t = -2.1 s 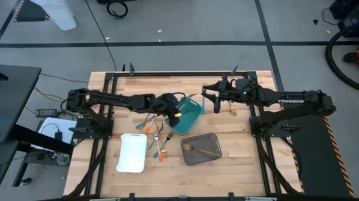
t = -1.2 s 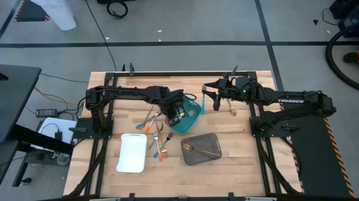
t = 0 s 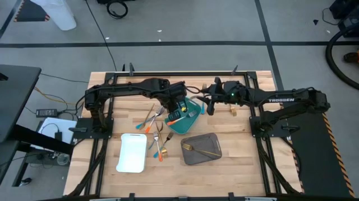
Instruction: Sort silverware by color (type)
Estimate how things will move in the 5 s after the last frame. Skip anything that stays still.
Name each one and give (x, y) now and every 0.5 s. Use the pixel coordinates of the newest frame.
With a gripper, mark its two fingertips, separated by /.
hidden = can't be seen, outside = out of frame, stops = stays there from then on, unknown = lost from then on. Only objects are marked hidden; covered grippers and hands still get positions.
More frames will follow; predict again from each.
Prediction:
orange-handled silver fork: (183, 101) (183, 102) (183, 101) (183, 99) (183, 98) (182, 98) (181, 96) (180, 95) stops
robot's left gripper: (176, 109)/(176, 109) (176, 108)/(176, 109) (179, 103)/(179, 105) (183, 103)/(184, 106) (183, 104)/(184, 108) (184, 107)/(185, 111) (176, 106)/(177, 110) (164, 96)/(166, 100) (164, 95)/(168, 102) (165, 97)/(167, 103) (166, 97)/(167, 99)
robot's right gripper: (197, 97)/(198, 92) (197, 96)/(199, 93) (199, 93)/(199, 92) (200, 92)/(200, 92) (199, 91)/(199, 91) (198, 92)/(198, 92) (198, 91)/(198, 91) (197, 89)/(197, 89) stops

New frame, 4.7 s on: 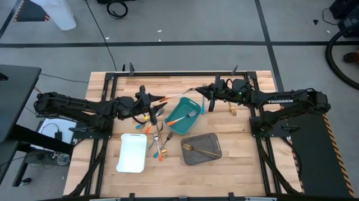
orange-handled silver fork: (178, 95) (178, 94) (178, 93) (173, 102) (171, 111) (176, 114) (182, 116) (185, 117) stops
robot's left gripper: (165, 97)/(167, 102) (166, 97)/(166, 97) (166, 96)/(166, 96) (164, 105)/(164, 105) (168, 112)/(168, 112) (175, 116)/(175, 116) (174, 115)/(176, 117) (167, 112)/(170, 116) (154, 113)/(157, 118) (148, 112)/(151, 117) (147, 112)/(150, 116)
robot's right gripper: (196, 89)/(196, 89) (196, 89)/(196, 89) (195, 91)/(196, 88) (208, 86)/(211, 81) (207, 87)/(209, 82) (207, 87)/(209, 81) (207, 87)/(209, 82) (206, 89)/(209, 84) stops

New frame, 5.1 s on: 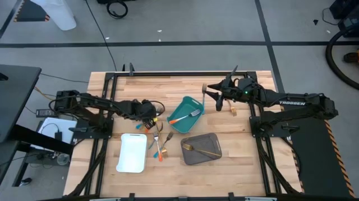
gold fork: (148, 117) (148, 117) (145, 115) (147, 113) (156, 114) (166, 114) (182, 119) (195, 132) (203, 142) (202, 147) (201, 147)
robot's left gripper: (146, 113)/(149, 116) (146, 114)/(148, 116) (147, 115)/(147, 115) (151, 110)/(151, 111) (159, 105)/(159, 106) (169, 111)/(169, 112) (185, 119)/(185, 119) (203, 133)/(203, 133) (205, 144)/(205, 144) (202, 149)/(202, 149) (201, 148)/(201, 150)
robot's right gripper: (205, 91)/(207, 86) (205, 91)/(207, 86) (205, 91)/(207, 86) (205, 91)/(207, 86) (205, 92)/(207, 86) (205, 91)/(207, 86) (216, 87)/(219, 83) (221, 84)/(225, 80) (220, 84)/(224, 79) stops

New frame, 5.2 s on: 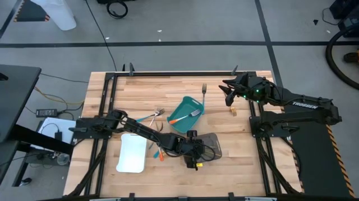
gold fork: (229, 102) (229, 102) (229, 102) (229, 102) (229, 102) (229, 102) (229, 102) (228, 103) (224, 106) (221, 107) (214, 106)
robot's left gripper: (201, 147)/(201, 151) (198, 141)/(198, 145) (196, 140)/(195, 145) (192, 137)/(191, 142) (184, 130)/(185, 135) (175, 123)/(176, 128) (175, 121)/(176, 126) stops
robot's right gripper: (219, 86)/(222, 81) (218, 89)/(222, 84) (217, 91)/(221, 87) (219, 98)/(223, 95) (219, 102)/(224, 99) (227, 105)/(232, 102) (228, 108)/(232, 107) (229, 109)/(230, 108) (227, 110)/(227, 110) (224, 110)/(224, 110) (215, 109)/(215, 109)

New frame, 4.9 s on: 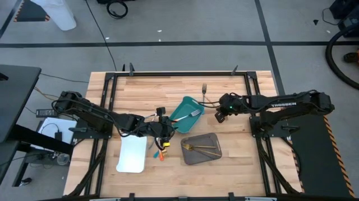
gold fork: (215, 108) (208, 100) (203, 107) (200, 104) (197, 102) (195, 101) (194, 107) (194, 115) (194, 121) (196, 128) (200, 136)
robot's left gripper: (178, 122)/(178, 127) (178, 122)/(179, 127) (184, 123)/(184, 129) (192, 114)/(194, 119) (192, 113)/(193, 118) (194, 112)/(195, 117) (195, 115)/(196, 120) (195, 119)/(195, 124) (197, 126)/(195, 130) (197, 130)/(196, 134) (204, 140)/(202, 141)
robot's right gripper: (217, 109)/(217, 109) (211, 106)/(211, 106) (205, 111)/(205, 110) (201, 104)/(202, 104) (196, 103)/(196, 103) (194, 106)/(194, 106) (193, 111)/(193, 110) (193, 118)/(193, 118) (193, 123)/(193, 123) (196, 126)/(196, 126) (201, 133)/(200, 132)

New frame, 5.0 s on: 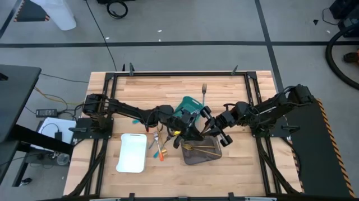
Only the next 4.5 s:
gold fork: (200, 136) (199, 135) (199, 135) (200, 137) (204, 141) (208, 146) (207, 147) (206, 145) (203, 147) (203, 147)
robot's left gripper: (204, 140)/(202, 141) (203, 140)/(203, 140) (202, 138)/(202, 138) (199, 137)/(199, 137) (195, 138)/(195, 138) (191, 143)/(191, 143) (190, 146)/(190, 146) (191, 146)/(191, 146) (190, 145)/(191, 147) (197, 147)/(197, 149)
robot's right gripper: (201, 133)/(200, 132) (199, 134)/(198, 131) (202, 129)/(199, 121) (207, 112)/(208, 106) (213, 102)/(216, 96) (217, 97)/(221, 92) (218, 93)/(222, 87) (219, 88)/(223, 82) stops

